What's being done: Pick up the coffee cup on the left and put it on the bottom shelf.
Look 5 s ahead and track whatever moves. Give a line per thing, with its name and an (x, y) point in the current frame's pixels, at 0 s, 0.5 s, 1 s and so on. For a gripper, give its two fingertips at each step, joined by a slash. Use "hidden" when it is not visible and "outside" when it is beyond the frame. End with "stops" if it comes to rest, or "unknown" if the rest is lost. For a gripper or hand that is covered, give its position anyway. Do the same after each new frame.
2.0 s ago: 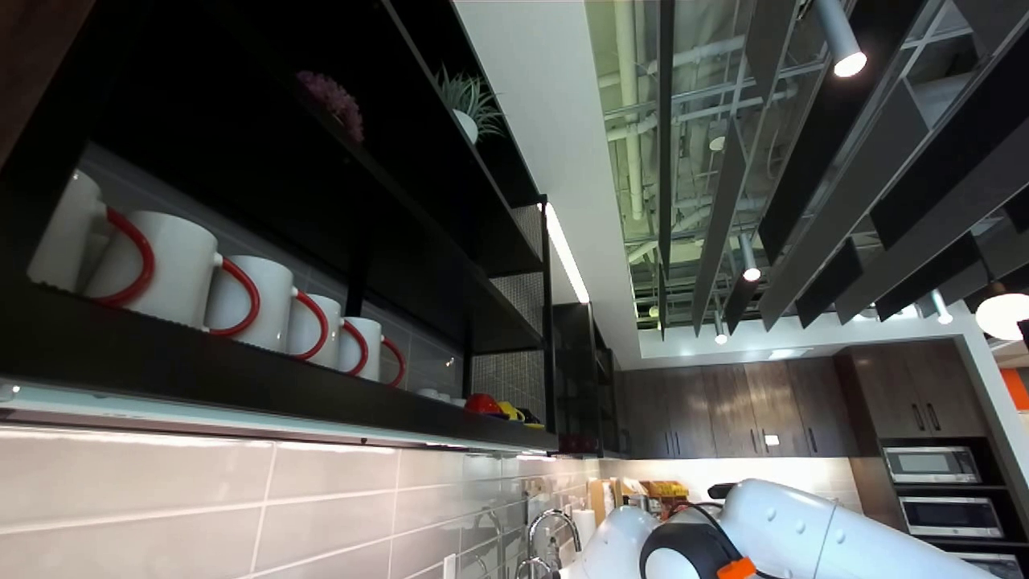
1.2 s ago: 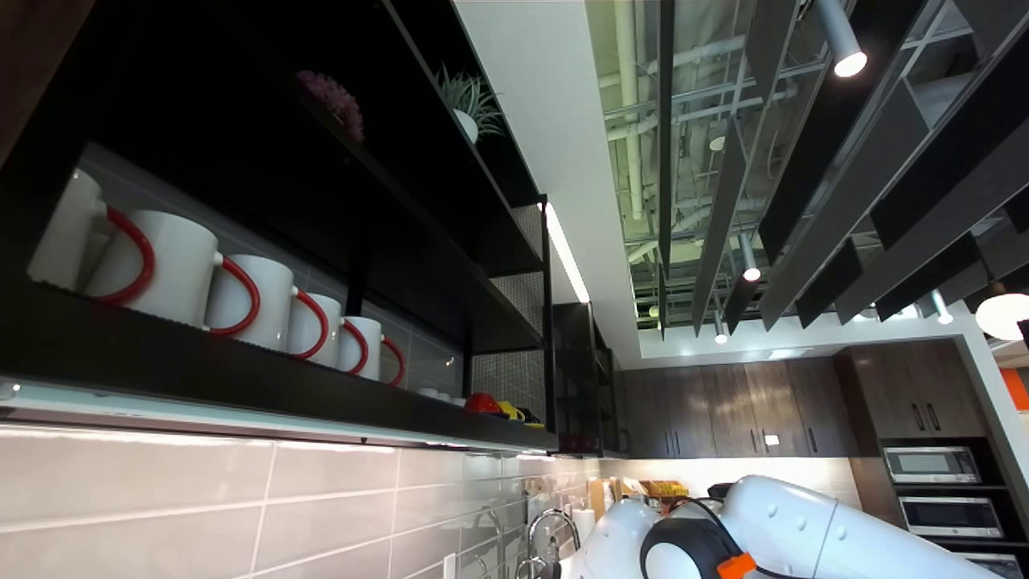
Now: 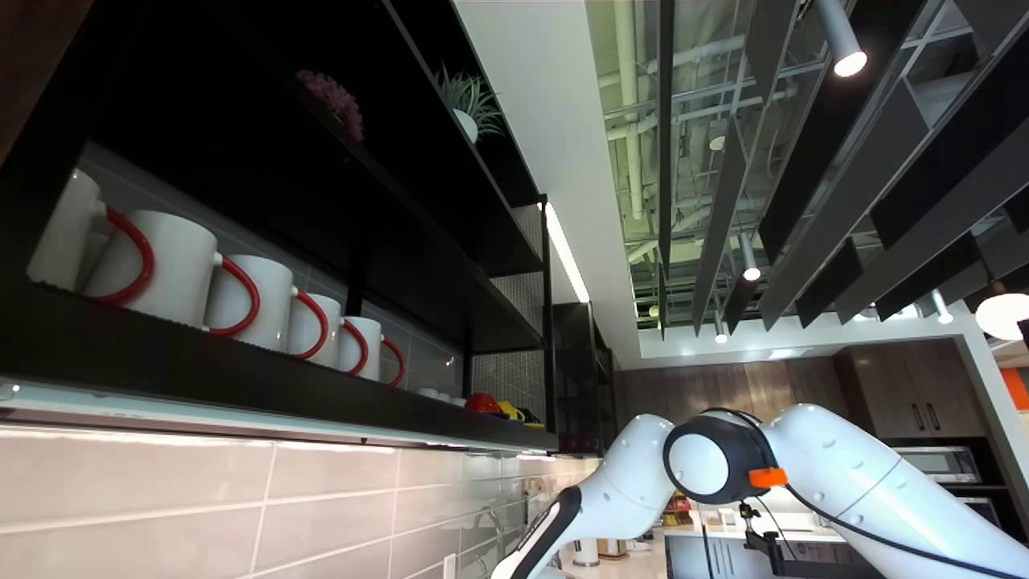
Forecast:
patterned paper coffee cup: hidden hidden hidden hidden hidden hidden hidden hidden (516, 537) (521, 506) (524, 467)
gripper: outside outside outside outside outside outside (536, 572)/(506, 569) (533, 563)/(503, 560) (529, 521)/(500, 520) (540, 464)/(511, 465) (538, 431)/(510, 432)

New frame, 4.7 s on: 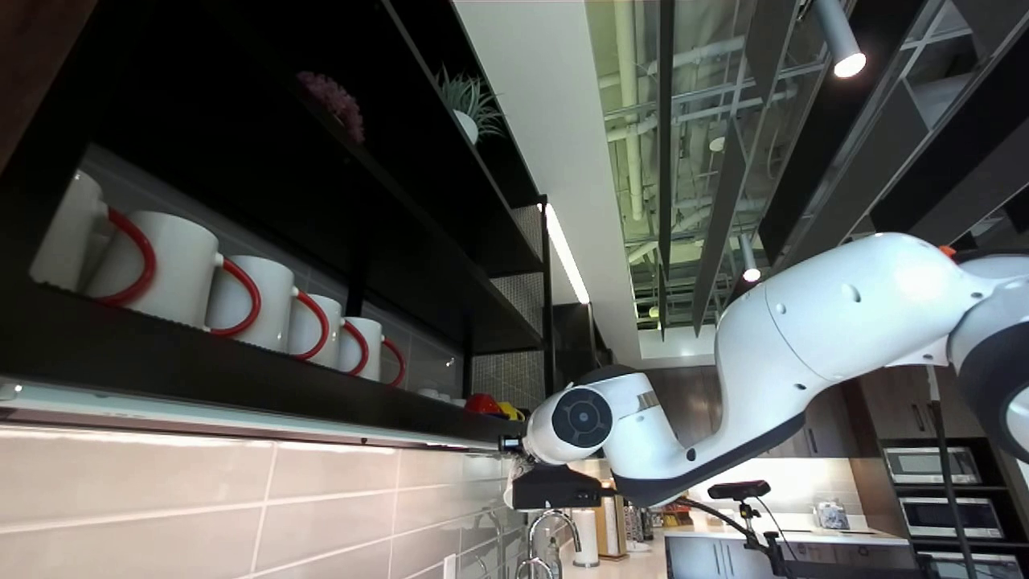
patterned paper coffee cup: (524, 482) (523, 454) (523, 425) (517, 396) (508, 372) (508, 370) (506, 361) (502, 366) (489, 372) (476, 375) (464, 376)
gripper: (541, 446)/(512, 447) (539, 430)/(511, 431) (540, 400)/(511, 403) (527, 362)/(500, 365) (519, 347)/(491, 351) (520, 346)/(492, 349) (516, 336)/(490, 339) (510, 343)/(484, 345) (495, 350)/(470, 353) (481, 352)/(457, 356) (469, 353)/(446, 356)

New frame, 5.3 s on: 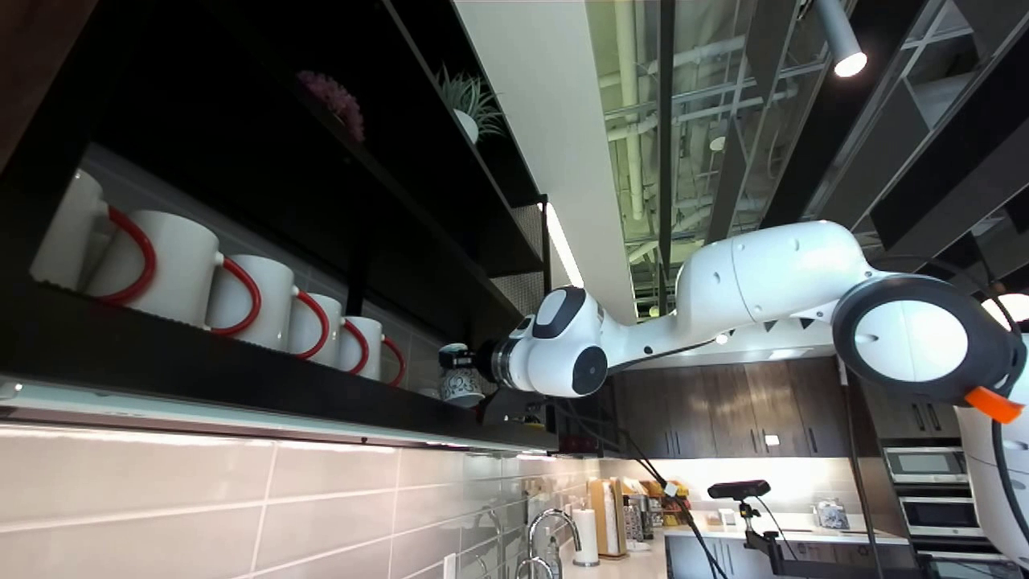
gripper: (465, 355)/(441, 358) (458, 356)/(434, 358) (458, 359)/(428, 362) (460, 358)/(424, 360) (469, 359)/(434, 363) (475, 348)/(440, 353) (503, 346)/(467, 350) (542, 381)/(507, 385) (565, 399)/(529, 395) (565, 420)/(529, 404) (567, 431)/(532, 413)

